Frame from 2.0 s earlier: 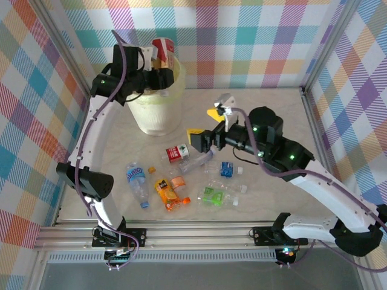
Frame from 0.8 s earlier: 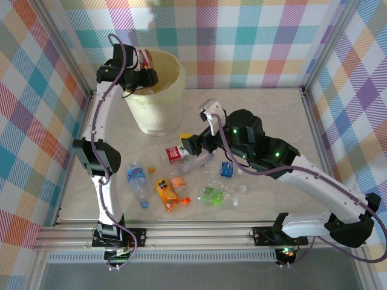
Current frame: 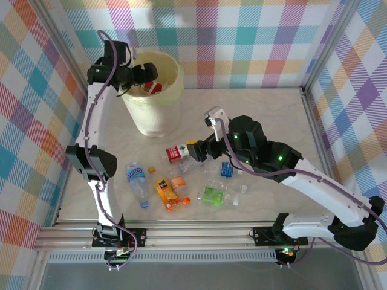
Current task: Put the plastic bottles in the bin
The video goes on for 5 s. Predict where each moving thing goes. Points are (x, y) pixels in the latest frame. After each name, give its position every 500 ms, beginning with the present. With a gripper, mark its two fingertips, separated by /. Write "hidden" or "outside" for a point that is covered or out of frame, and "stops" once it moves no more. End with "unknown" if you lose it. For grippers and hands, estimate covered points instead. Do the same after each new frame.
clear bottle with orange cap and label: (178, 184) (178, 184) (178, 184) (178, 184) (178, 184) (179, 184) (179, 183) (179, 179) (175, 171) (173, 169) (173, 169)
robot's left gripper: (134, 80)/(153, 74) (135, 93)/(154, 87) (147, 144)/(160, 147) (143, 163)/(157, 166) (143, 162)/(157, 165) (143, 162)/(157, 165) (144, 162)/(158, 164) (142, 162)/(156, 161) (151, 164)/(161, 158) (166, 163)/(172, 158) (170, 161)/(175, 158)
robot's right gripper: (189, 142)/(209, 126) (192, 159)/(211, 145) (190, 178)/(205, 171) (180, 182)/(194, 179) (175, 186)/(189, 182) (172, 189)/(186, 186) (175, 192)/(188, 188) (176, 186)/(187, 182) (171, 178)/(180, 174) stops

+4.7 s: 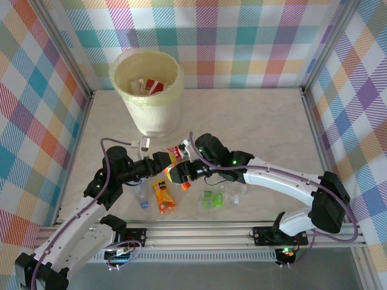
clear bottle with orange cap and label: (173, 170) (173, 169) (167, 146) (154, 94) (148, 76) (146, 81) (144, 85) hidden hidden hidden hidden
robot's left gripper: (170, 162)/(175, 158) (169, 160)/(174, 157) (159, 135)/(167, 132) (142, 81)/(153, 78) (134, 62)/(145, 57) (140, 69)/(152, 65) (144, 75)/(160, 68) (143, 71)/(161, 63) (159, 122)/(173, 118) (159, 151)/(171, 154) (160, 155)/(172, 157)
robot's right gripper: (169, 177)/(177, 173) (168, 177)/(179, 172) (179, 173)/(192, 163) (193, 163)/(207, 150) (194, 163)/(209, 151) (193, 164)/(209, 152) (192, 166)/(209, 155) (199, 171)/(218, 162) (208, 189)/(226, 181) (210, 197)/(227, 190) (211, 198)/(228, 190)

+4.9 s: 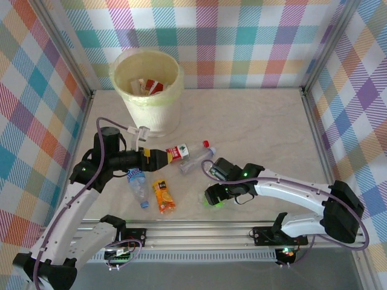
bottle with green label: (218, 199) (218, 199) (215, 199) (214, 198) (207, 197) (199, 195) (197, 193) (196, 190) (194, 176) (190, 158) (189, 148)
robot's left gripper: (160, 154)/(172, 157) (161, 157)/(173, 160) (162, 157)/(173, 160) (163, 156)/(174, 160) (163, 157)/(174, 160) (163, 157)/(175, 160) (163, 157)/(175, 160) (163, 156)/(174, 159) (166, 154)/(175, 156) (178, 151)/(184, 150) (182, 141)/(185, 137)
robot's right gripper: (211, 198)/(227, 190) (210, 204)/(226, 194) (209, 208)/(226, 196) (209, 209)/(225, 197) (205, 207)/(217, 195) (195, 202)/(207, 192) (196, 207)/(206, 194) (195, 204)/(203, 194) (195, 181)/(203, 177) (191, 157)/(195, 157) (189, 155)/(190, 155)

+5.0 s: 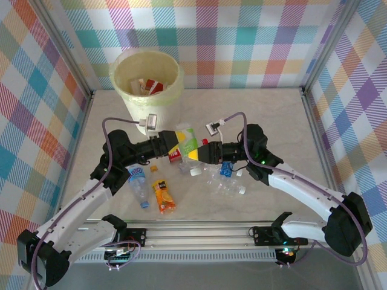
bottle with green label: (189, 148) (188, 148) (183, 137) (168, 107) (148, 73) (145, 74) (146, 86) (139, 90) stops
robot's left gripper: (183, 141)/(185, 137) (185, 139)/(186, 136) (179, 132)/(182, 130) (162, 101)/(172, 100) (134, 59)/(148, 57) (134, 59)/(147, 57) (138, 75)/(156, 73) (137, 74)/(159, 69) (150, 108)/(168, 110) (157, 147)/(171, 151) (154, 163)/(168, 166)
robot's right gripper: (190, 155)/(190, 155) (189, 156)/(189, 156) (194, 157)/(196, 155) (202, 157)/(216, 143) (180, 170)/(200, 148) (185, 167)/(206, 146) (202, 170)/(224, 154) (215, 183)/(236, 168) (217, 190)/(237, 177) (215, 185)/(234, 177) (221, 188)/(239, 182)

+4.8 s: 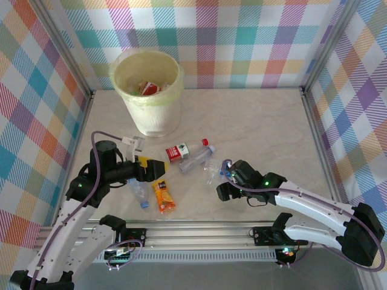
clear unlabelled bottle with white cap: (226, 186) (224, 186) (220, 186) (215, 186) (210, 187) (204, 185) (197, 181) (190, 176) (187, 171) (179, 142) (163, 77)
robot's left gripper: (155, 161)/(168, 165) (154, 166)/(168, 169) (154, 166)/(168, 169) (154, 166)/(168, 169) (154, 166)/(168, 169) (154, 167)/(168, 169) (163, 172)/(174, 170) (177, 169)/(186, 168) (180, 165)/(186, 163) (170, 136)/(178, 133) (148, 66)/(159, 61)
robot's right gripper: (221, 190)/(239, 184) (219, 188)/(237, 183) (215, 190)/(231, 185) (214, 195)/(229, 188) (205, 195)/(219, 186) (199, 190)/(209, 183) (190, 184)/(198, 179) (182, 183)/(188, 179) (181, 184)/(187, 180) (193, 178)/(201, 170) (208, 172)/(222, 161)

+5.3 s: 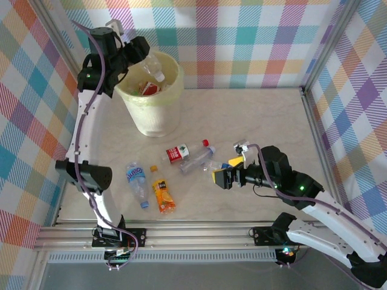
clear unlabelled bottle with white cap: (149, 62) (148, 78) (149, 83) stops
bottle with blue label and white cap: (223, 170) (223, 170) (223, 170) (223, 171) (222, 171) (220, 173) (215, 179) (209, 179) (198, 174) (192, 168) (187, 162)
robot's left gripper: (131, 49)/(143, 43) (135, 69)/(146, 62) (135, 76)/(153, 66) (136, 80)/(154, 76) (168, 146)/(181, 151) (169, 158)/(182, 162) (170, 162)/(183, 165) (165, 167)/(178, 169) (172, 172)/(183, 169) (182, 167)/(189, 164) (183, 163)/(188, 160)
robot's right gripper: (213, 173)/(228, 162) (218, 174)/(237, 166) (220, 175)/(240, 168) (219, 174)/(239, 167) (216, 171)/(233, 163) (213, 176)/(227, 167) (210, 187)/(224, 177) (209, 189)/(219, 182) (193, 184)/(202, 178) (185, 187)/(192, 183) (186, 187)/(194, 181)

